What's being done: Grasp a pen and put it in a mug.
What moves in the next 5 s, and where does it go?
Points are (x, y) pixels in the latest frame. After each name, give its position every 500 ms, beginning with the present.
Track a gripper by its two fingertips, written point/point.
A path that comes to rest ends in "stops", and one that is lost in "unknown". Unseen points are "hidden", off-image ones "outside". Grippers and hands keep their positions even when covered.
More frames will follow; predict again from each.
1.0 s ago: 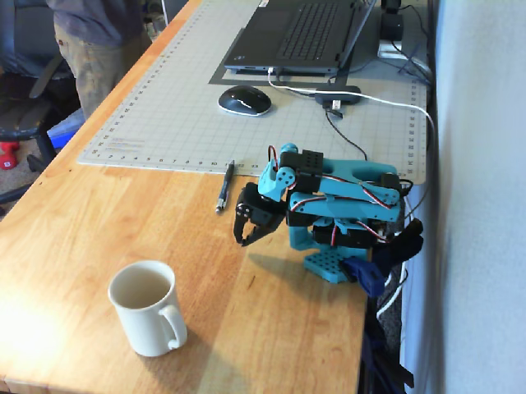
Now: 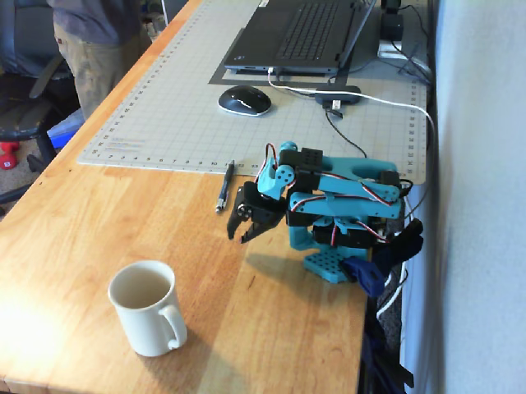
blue and black pen: (225, 187) (225, 187) (225, 187) (225, 187) (225, 187) (211, 186) (206, 192) (173, 176) (139, 176) (95, 193) (101, 251)
gripper: (240, 244)/(233, 241) (248, 229)/(210, 224) (232, 204)/(196, 202) (243, 185)/(209, 186) (233, 187)/(199, 186) (224, 185)/(212, 183) (214, 189)/(209, 189) (171, 170)/(165, 169) (128, 165)/(125, 169) (74, 175)/(74, 180) (86, 248)/(88, 253)

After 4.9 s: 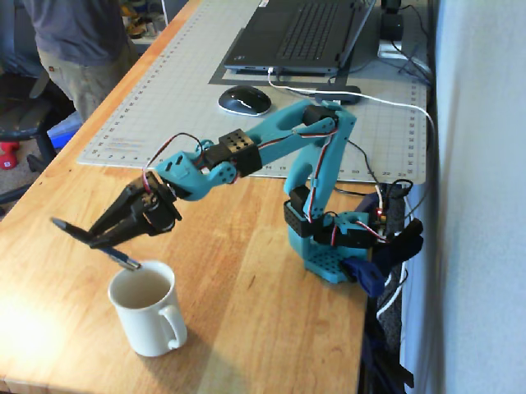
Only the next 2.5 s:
blue and black pen: (96, 244) (122, 281) (137, 288) (140, 307) stops
gripper: (83, 240)/(85, 245) (111, 281)/(114, 286) (124, 282)/(128, 290) (122, 222)/(123, 224) (150, 188)/(149, 188) (197, 219)/(197, 219)

